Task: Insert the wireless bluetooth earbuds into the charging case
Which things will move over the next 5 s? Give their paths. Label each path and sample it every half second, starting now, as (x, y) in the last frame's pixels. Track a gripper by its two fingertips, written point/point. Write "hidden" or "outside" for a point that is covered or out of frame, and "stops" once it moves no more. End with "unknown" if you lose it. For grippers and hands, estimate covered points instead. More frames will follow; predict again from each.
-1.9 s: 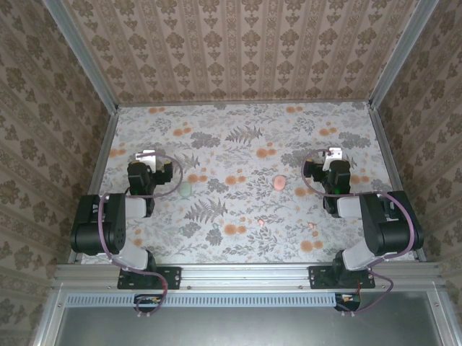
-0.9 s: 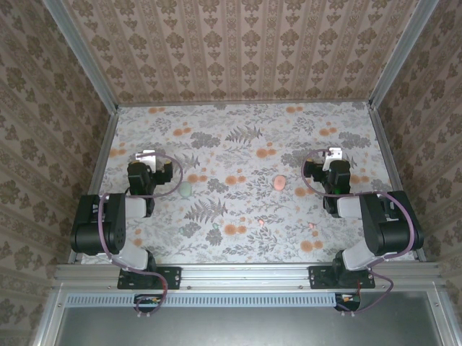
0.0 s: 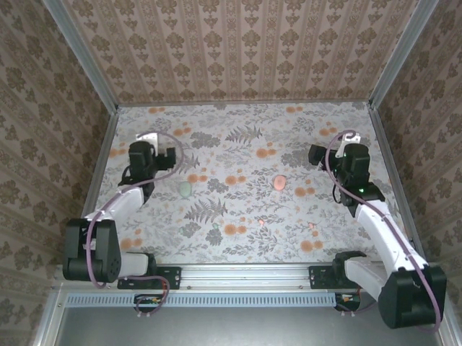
pink charging case: (279, 182) (279, 182) (279, 182) (278, 182) (278, 182) (269, 174) (271, 174) (273, 175) (271, 173) (267, 166) (263, 159)
robot's left gripper: (142, 149)/(168, 149) (232, 154)/(254, 166) (264, 180)/(282, 193) (267, 184)/(284, 195) (269, 183)/(277, 188) (262, 175)/(267, 180) (268, 177)/(271, 181) (267, 177)/(269, 181) (250, 154)/(260, 163) (260, 156)/(267, 165) (261, 159)/(264, 163)
robot's right gripper: (316, 147)/(342, 151) (311, 182)/(336, 193) (305, 192)/(328, 203) (303, 193)/(326, 204) (304, 191)/(326, 203) (292, 180)/(308, 191) (274, 169)/(288, 181) (273, 170)/(276, 174) (274, 166)/(276, 171) (264, 155)/(265, 160) (266, 153)/(267, 158)

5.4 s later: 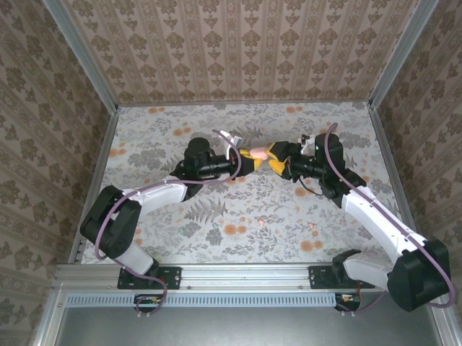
pink charging case: (259, 154) (255, 151) (256, 152) (259, 155) (263, 160) (258, 159) (250, 159) (247, 164) (245, 167) stops
robot's left gripper: (257, 157)/(260, 161) (252, 155)/(254, 159) (256, 159)/(258, 162) (258, 159)/(261, 163) (263, 168)/(266, 173) (253, 160)/(255, 164) (249, 165)/(250, 169) (247, 170)/(248, 174) (243, 175)/(244, 180) stops
robot's right gripper: (267, 151)/(270, 161) (268, 157)/(271, 159) (258, 160)/(261, 161) (264, 159)/(266, 160) (271, 152)/(275, 155) (268, 157)/(279, 156) (252, 163)/(258, 158) (247, 166)/(251, 161) (244, 172)/(248, 164) (245, 175)/(248, 168) (243, 170)/(249, 163)

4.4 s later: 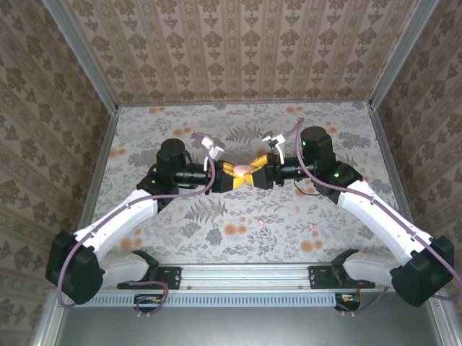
pink charging case: (243, 170) (243, 169) (242, 166) (246, 169) (239, 167) (230, 171) (228, 175) (226, 177) (225, 179) (226, 179) (242, 178)
robot's left gripper: (243, 176)/(243, 181) (244, 175)/(244, 179) (242, 171)/(244, 175) (244, 177)/(245, 181) (239, 173)/(240, 177) (229, 178)/(232, 181) (227, 182)/(230, 186) (225, 185)/(228, 188) (224, 187)/(227, 191) (225, 187)/(228, 190) (238, 186)/(241, 190)
robot's right gripper: (245, 176)/(249, 168) (243, 171)/(248, 164) (244, 166)/(251, 159) (249, 150)/(259, 146) (259, 158)/(270, 155) (271, 196)/(282, 197) (263, 215)/(271, 214) (258, 225)/(266, 221) (260, 225)/(266, 222) (264, 217)/(268, 215) (271, 195)/(276, 195)

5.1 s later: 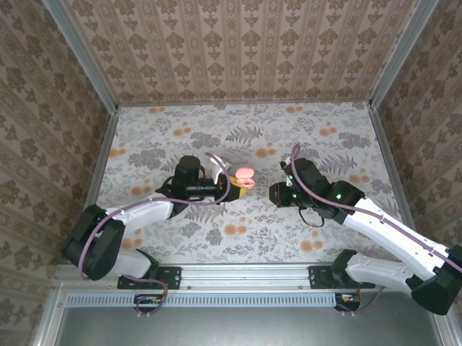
pink charging case: (245, 178) (254, 177) (261, 177) (262, 177) (262, 177) (262, 178) (260, 177) (257, 174) (253, 171) (253, 173) (254, 176)
robot's left gripper: (243, 185)/(246, 189) (258, 184)/(261, 190) (259, 183)/(262, 188) (260, 183)/(263, 189) (260, 184)/(263, 189) (260, 183)/(263, 189) (261, 182)/(264, 188) (260, 182)/(263, 189) (255, 178)/(258, 184) (246, 177)/(250, 183) (249, 180)/(252, 186)
robot's right gripper: (271, 193)/(276, 192) (264, 180)/(269, 180) (263, 183)/(267, 183) (260, 182)/(264, 182) (259, 181)/(264, 181) (257, 181)/(266, 181) (260, 176)/(268, 176) (255, 180)/(260, 180) (258, 181)/(263, 181) (292, 197)/(299, 198) (304, 217)/(311, 217)

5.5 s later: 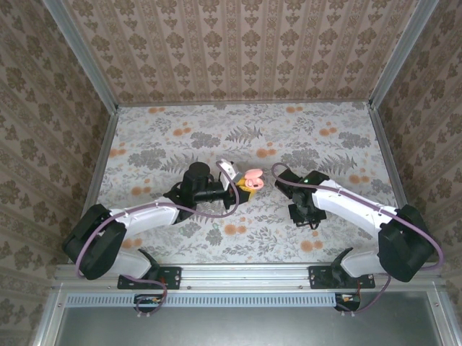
pink earbud: (311, 226) hidden hidden hidden (310, 221) (306, 214) (303, 208) (301, 205) stops
robot's right gripper: (304, 222)/(310, 221) (307, 226)/(314, 225) (310, 229)/(316, 228) (309, 227)/(316, 226) (308, 220)/(313, 219) (301, 210)/(306, 210) (299, 208)/(305, 208) (297, 197)/(305, 197) (298, 198)/(306, 199) (296, 200)/(304, 201) (296, 203)/(304, 204)

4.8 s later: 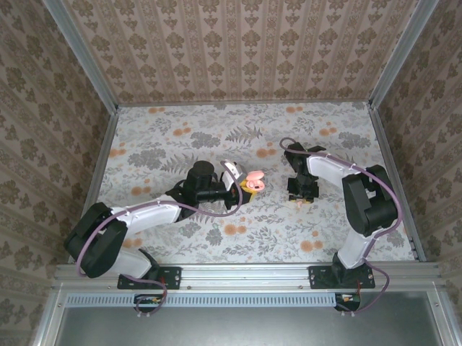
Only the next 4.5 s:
pink earbud: (299, 204) (299, 204) (298, 204) (297, 201) (288, 197) (272, 192) (257, 187) stops
robot's right gripper: (295, 201)/(304, 202) (296, 204)/(302, 205) (295, 202)/(304, 203) (295, 202)/(300, 202) (292, 186)/(295, 187) (262, 182)/(265, 182) (255, 181)/(258, 180) stops

